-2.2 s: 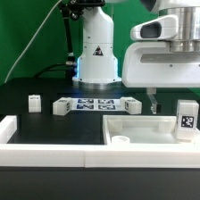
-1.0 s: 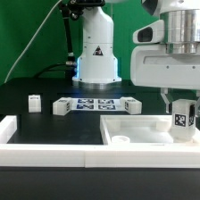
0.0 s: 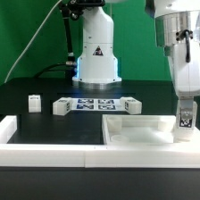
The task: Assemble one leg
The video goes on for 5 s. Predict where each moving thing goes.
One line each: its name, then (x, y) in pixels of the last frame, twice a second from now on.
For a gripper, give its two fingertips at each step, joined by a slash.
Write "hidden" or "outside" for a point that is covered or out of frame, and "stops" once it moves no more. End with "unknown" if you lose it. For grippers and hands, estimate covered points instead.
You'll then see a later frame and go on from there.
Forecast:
gripper: (186, 115)/(187, 118) (182, 112)/(193, 119) (177, 112)/outside (170, 112)/outside (172, 114)/outside (178, 114)/(196, 115) (178, 113)/(194, 116) (182, 113)/(191, 116) (189, 114)/(189, 117) (189, 114)/(187, 117) (180, 112)/(188, 119)

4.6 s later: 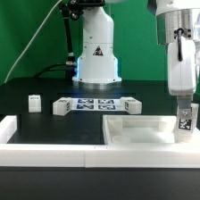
gripper: (188, 113)/(187, 117) (177, 112)/(190, 119) (175, 107)/outside (168, 109)/outside (164, 111)/outside (175, 111)/(192, 113) (174, 111)/(191, 114) (179, 111)/(190, 115) (184, 110)/(185, 114) (186, 110)/(184, 114) (184, 107)/(184, 116)

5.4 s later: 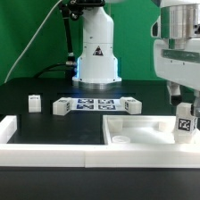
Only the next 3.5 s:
gripper: (179, 106)/(196, 116) (170, 108)/outside (167, 111)/outside (175, 112)/(197, 114) (178, 111)/(194, 114) (181, 111)/(192, 115) (188, 112)/(188, 115) (187, 112)/(185, 115)

